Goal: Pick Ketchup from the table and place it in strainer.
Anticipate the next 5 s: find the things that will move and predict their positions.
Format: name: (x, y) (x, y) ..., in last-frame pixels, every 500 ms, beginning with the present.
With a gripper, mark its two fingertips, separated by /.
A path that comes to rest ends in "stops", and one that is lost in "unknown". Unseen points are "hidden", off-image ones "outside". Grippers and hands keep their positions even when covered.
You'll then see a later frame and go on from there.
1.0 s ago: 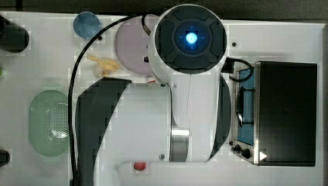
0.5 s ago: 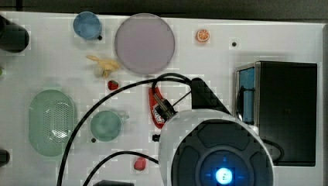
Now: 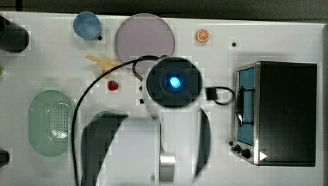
red ketchup bottle: (158, 106) hidden (158, 106) hidden hidden hidden (151, 87) (90, 90) (54, 120) (55, 122) (56, 123)
gripper: (178, 116)/(153, 97) (174, 116)/(150, 110) (174, 106)/(152, 106) (171, 107)/(151, 110) (167, 111)/(151, 114) (168, 114)/(153, 116) (162, 93)/(142, 97) (96, 100)/(74, 102) (59, 129)/(39, 131) (54, 130)/(35, 132) (66, 128)/(42, 129)

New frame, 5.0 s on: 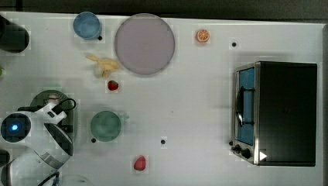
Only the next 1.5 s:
gripper: (66, 129)/(42, 130) (70, 117)/(43, 114) (94, 111)/(65, 99) (172, 98)/(148, 73)

